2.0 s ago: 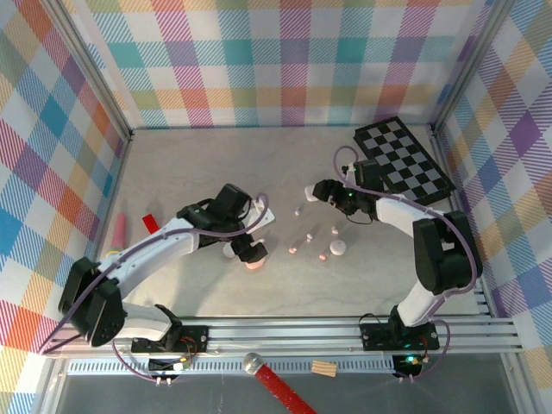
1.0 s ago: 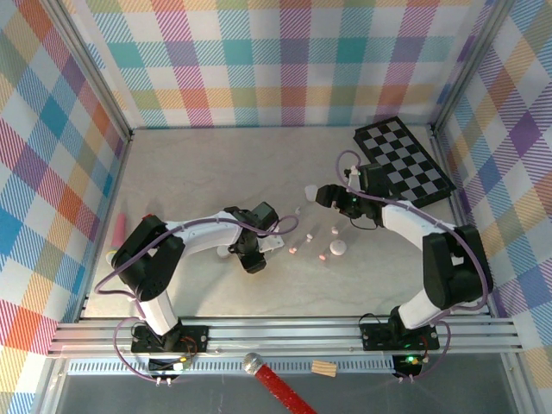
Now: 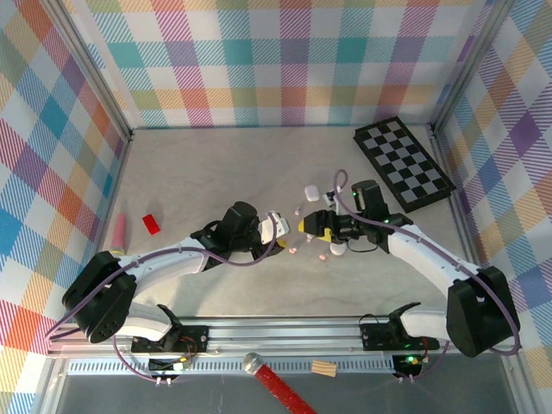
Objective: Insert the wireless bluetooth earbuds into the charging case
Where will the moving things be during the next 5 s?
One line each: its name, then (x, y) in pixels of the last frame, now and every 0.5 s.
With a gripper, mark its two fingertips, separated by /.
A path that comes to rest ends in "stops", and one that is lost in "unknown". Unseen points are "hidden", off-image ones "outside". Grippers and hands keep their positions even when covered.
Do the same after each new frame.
pink charging case: hidden hidden hidden hidden (300, 209) (301, 203) (302, 199) stops
robot's left gripper: (280, 233)/(284, 243) (286, 230)/(290, 240) (284, 234)/(287, 245) (282, 229)/(289, 247) (281, 207)/(292, 231) (294, 194)/(301, 221) (304, 194)/(307, 213) stops
robot's right gripper: (300, 228)/(312, 233) (287, 236)/(297, 239) (285, 236)/(291, 238) (290, 230)/(294, 232) (306, 209)/(307, 212) (311, 199)/(310, 202) (312, 197)/(310, 201) (312, 197)/(311, 201) (312, 198)/(311, 201) (312, 198)/(311, 201) (319, 192)/(321, 200)

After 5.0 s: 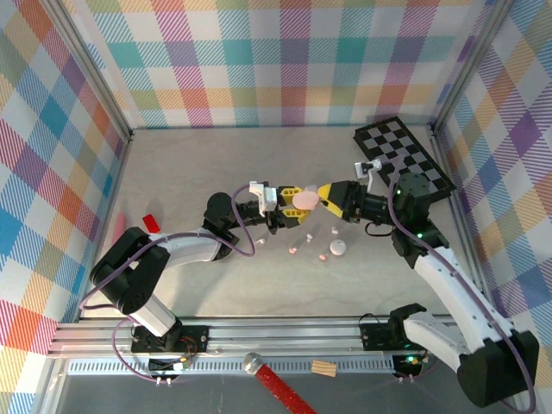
pink charging case: (305, 200) (298, 216) (296, 218) (293, 217) (290, 217) (289, 219) (289, 221) (289, 223) (290, 222) (291, 218) (291, 216)
robot's left gripper: (307, 197)/(309, 209) (299, 214)/(299, 224) (297, 217)/(297, 227) (295, 219)/(296, 229) (293, 222)/(294, 232) (292, 223)/(292, 233) (291, 223)/(292, 233) (292, 228)/(291, 238) (292, 229)/(291, 239) (292, 221)/(292, 238) (294, 219)/(294, 234)
robot's right gripper: (319, 192)/(322, 200) (318, 221)/(335, 205) (304, 227)/(323, 207) (303, 217)/(323, 201) (298, 209)/(319, 195) (296, 212)/(309, 202) (296, 214)/(311, 198) (292, 222)/(301, 206) (292, 217)/(293, 216) (293, 210)/(294, 209) (294, 208)/(295, 207)

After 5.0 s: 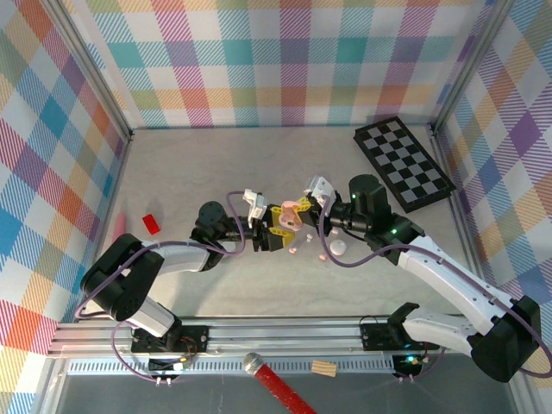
pink charging case: (291, 216) (290, 216) (290, 216) (289, 216) (288, 216) (282, 214) (270, 208) (257, 199) (244, 191) stops
robot's left gripper: (294, 219)/(294, 234) (295, 217)/(295, 230) (295, 216)/(294, 232) (294, 219)/(294, 231) (294, 220)/(294, 231) (283, 216)/(284, 226) (275, 211)/(277, 222) (254, 197)/(258, 206) (243, 192)/(249, 200) stops
robot's right gripper: (294, 208)/(295, 207) (294, 209)/(294, 207) (294, 209)/(295, 207) (293, 209)/(294, 207) (290, 213)/(298, 201) (309, 221)/(324, 202) (317, 238)/(334, 235) (317, 249)/(334, 242) (319, 255)/(326, 246) stops

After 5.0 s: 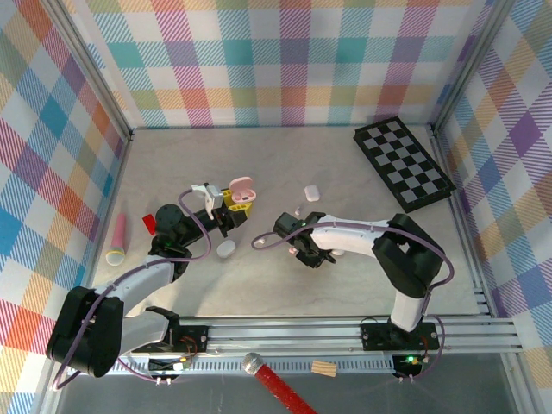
pink charging case: (242, 190) (242, 191) (242, 191) (243, 191) (254, 201) (267, 212) (279, 218) (287, 221) (286, 221) (287, 219) (287, 216)
pink earbud: hidden hidden hidden hidden (315, 242) (313, 236) (306, 231) (297, 228) (294, 224) (293, 224) hidden
robot's left gripper: (244, 193)/(250, 202) (244, 194)/(250, 202) (244, 194)/(250, 202) (245, 195)/(251, 203) (256, 204)/(261, 213) (269, 216)/(273, 225) (282, 222)/(285, 232) (287, 223)/(290, 233) stops
robot's right gripper: (317, 257)/(323, 250) (319, 260)/(325, 253) (322, 259)/(326, 254) (321, 252)/(326, 249) (312, 238)/(316, 238) (312, 229)/(316, 230) (307, 223)/(310, 224) (295, 223)/(298, 223) (293, 219)/(295, 219) (292, 221)/(295, 221) (288, 221)/(295, 220)

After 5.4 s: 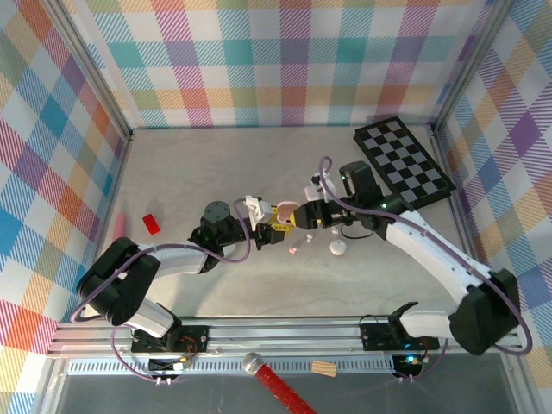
pink charging case: (287, 213) (274, 206) (261, 198) (258, 196) (256, 196) (238, 185) (220, 175) (222, 177) (225, 179) (252, 191) (275, 199)
pink earbud: hidden hidden (265, 201) (264, 201) (262, 200) (245, 189) (228, 179) (229, 180) (233, 182) (259, 195) hidden
robot's left gripper: (288, 215)/(291, 225) (264, 197)/(269, 206) (260, 199)/(265, 208) (260, 200)/(265, 209) (260, 200)/(265, 210) (233, 187)/(240, 193) (222, 181)/(230, 186) (223, 182)/(231, 187) (228, 185)/(235, 190) (254, 196)/(261, 203) (283, 205)/(289, 214)
robot's right gripper: (291, 219)/(302, 216) (300, 228)/(311, 229) (294, 246)/(301, 248) (294, 245)/(300, 247) (296, 243)/(304, 244) (291, 244)/(301, 239) (290, 249)/(296, 243) (290, 247)/(295, 242) (293, 245)/(296, 241) (298, 220)/(302, 219) (287, 211)/(291, 211)

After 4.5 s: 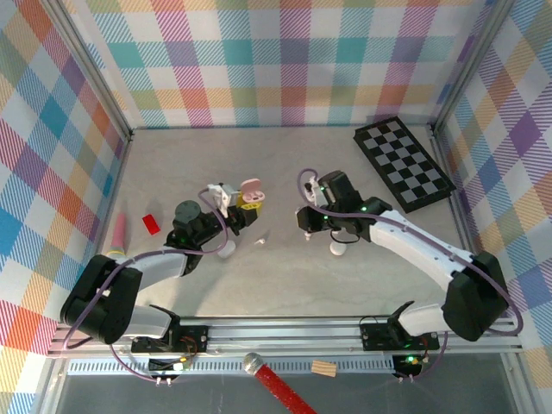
pink charging case: (252, 191) (275, 199) (289, 205) (290, 207) (290, 208) (290, 208) (291, 208) (291, 205) (290, 202) (306, 205) (327, 210)
pink earbud: (259, 195) hidden hidden hidden hidden hidden (296, 211) hidden hidden hidden hidden
robot's left gripper: (254, 196)/(260, 203) (283, 205)/(289, 214) (290, 205)/(295, 216) (291, 207)/(296, 217) (292, 209)/(297, 219) (291, 208)/(297, 218) (291, 207)/(297, 218) (291, 202)/(297, 213) (292, 199)/(298, 209) (289, 192)/(300, 211) (269, 199)/(289, 225)
robot's right gripper: (298, 220)/(302, 219) (287, 211)/(291, 211) (287, 209)/(290, 209) (286, 208)/(289, 209) (286, 209)/(291, 209) (291, 208)/(297, 208) (286, 190)/(293, 190) (296, 194)/(305, 194) (289, 198)/(294, 205) (291, 198)/(293, 202) (330, 197)/(334, 201)

